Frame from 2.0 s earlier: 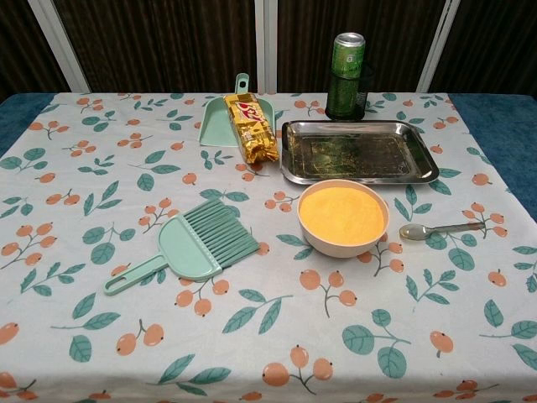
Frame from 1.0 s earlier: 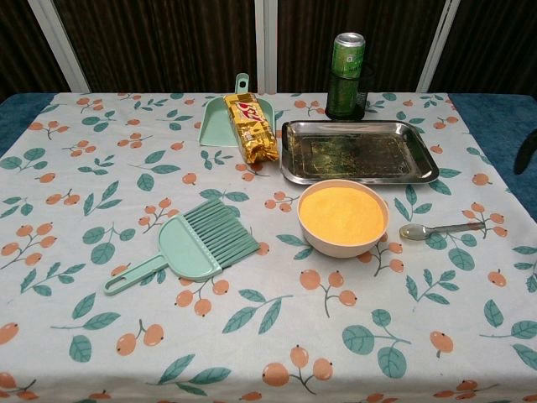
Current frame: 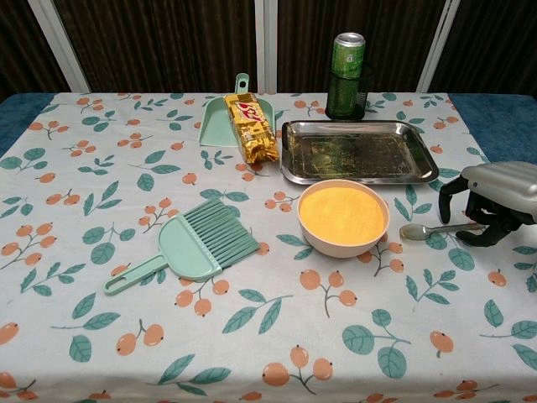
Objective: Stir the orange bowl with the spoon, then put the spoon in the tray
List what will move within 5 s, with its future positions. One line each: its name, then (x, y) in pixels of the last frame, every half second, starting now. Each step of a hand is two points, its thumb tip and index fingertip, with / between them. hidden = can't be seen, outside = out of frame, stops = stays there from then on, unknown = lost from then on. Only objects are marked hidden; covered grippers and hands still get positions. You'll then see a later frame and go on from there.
clear plastic spoon: (438, 230) (439, 232) (447, 207) (395, 185) (348, 196) (343, 199) (342, 200) (346, 203) (359, 178) (356, 182) (347, 192)
right robot hand: (458, 234)/(446, 222) (455, 235)/(447, 226) (465, 208)/(456, 200) (414, 183)/(405, 175) (370, 192)/(360, 184) (369, 197)/(353, 187) (367, 199)/(354, 189) (366, 198)/(357, 191) (394, 172)/(368, 164) (386, 168)/(359, 163) (375, 181)/(348, 172)

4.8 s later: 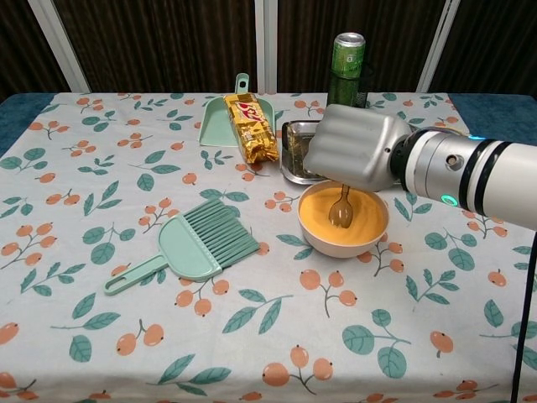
clear plastic spoon: (345, 196) (350, 185) (352, 179) (342, 196) (355, 189) (361, 185) (352, 185) (347, 180) (350, 204) (346, 157) (351, 165)
right robot hand: (369, 186)/(345, 175) (382, 175)/(354, 167) (379, 170)/(352, 162) (370, 192)/(342, 180) (389, 186)/(359, 176) (400, 180)/(366, 170) (387, 179)/(353, 168) (377, 176)/(346, 164) (380, 201)/(350, 188) (375, 154)/(344, 141) (380, 162)/(350, 149)

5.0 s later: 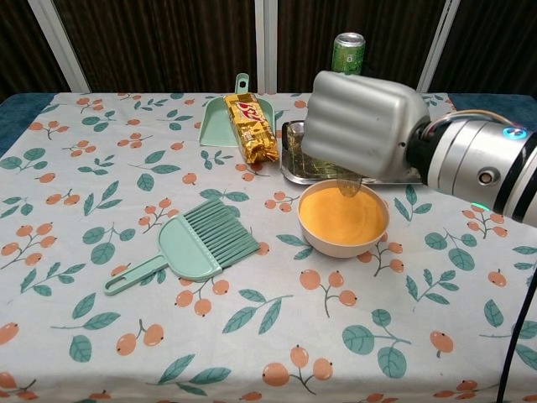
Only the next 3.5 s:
clear plastic spoon: (351, 165) (373, 165) (348, 160) (353, 151) (377, 134) (367, 157) (363, 154) (361, 152)
right robot hand: (380, 162)/(350, 149) (399, 165)/(368, 152) (378, 158)/(347, 145) (389, 146)/(359, 133) (408, 139)/(389, 124) (392, 155)/(379, 135) outside outside

